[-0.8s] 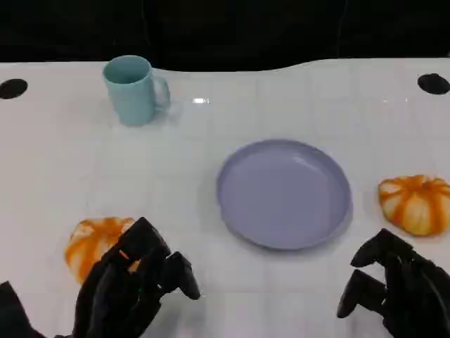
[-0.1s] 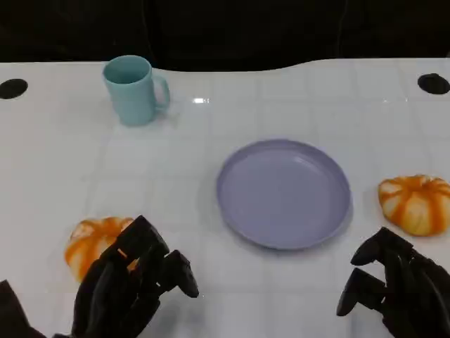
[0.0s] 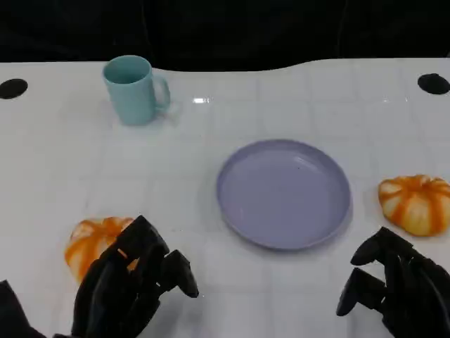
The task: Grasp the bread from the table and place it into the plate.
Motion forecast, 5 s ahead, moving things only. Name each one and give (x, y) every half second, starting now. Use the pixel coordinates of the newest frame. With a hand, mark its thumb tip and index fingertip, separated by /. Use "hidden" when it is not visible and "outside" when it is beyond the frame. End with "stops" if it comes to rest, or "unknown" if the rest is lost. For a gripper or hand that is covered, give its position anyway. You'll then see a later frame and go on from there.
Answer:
orange-striped bread bun: (107, 250) (107, 250) (107, 250) (107, 250) (107, 250) (107, 250) (107, 250) (112, 247) (116, 243) (119, 239) (138, 206)
left black robot hand: (195, 295)/(167, 258) (191, 275)/(177, 233) (179, 256)/(184, 207) (157, 275)/(174, 199) (128, 289)/(152, 200) (117, 288)/(146, 205) (113, 278)/(135, 216) (116, 269)/(134, 218) (121, 265)/(134, 219) (127, 263)/(133, 222) (146, 225)/(150, 187)

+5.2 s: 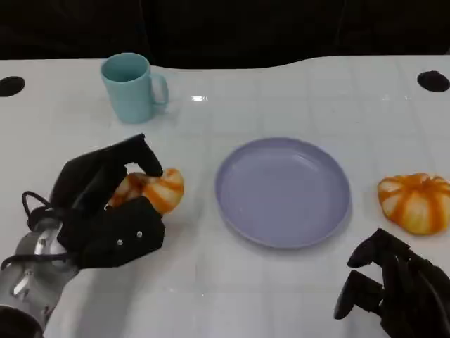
orange-striped bread bun: (146, 193) (178, 173) (229, 160) (257, 165) (276, 173) (288, 174) (264, 194) (261, 201) stops
left black robot hand: (154, 210)/(157, 173) (188, 197)/(188, 151) (233, 182)/(242, 139) (259, 187)/(272, 149) (281, 192)/(292, 157) (285, 196)/(315, 143) (283, 199)/(304, 127) (275, 192)/(299, 120) (272, 185)/(285, 109) (255, 191)/(266, 123) (244, 213)/(237, 167)

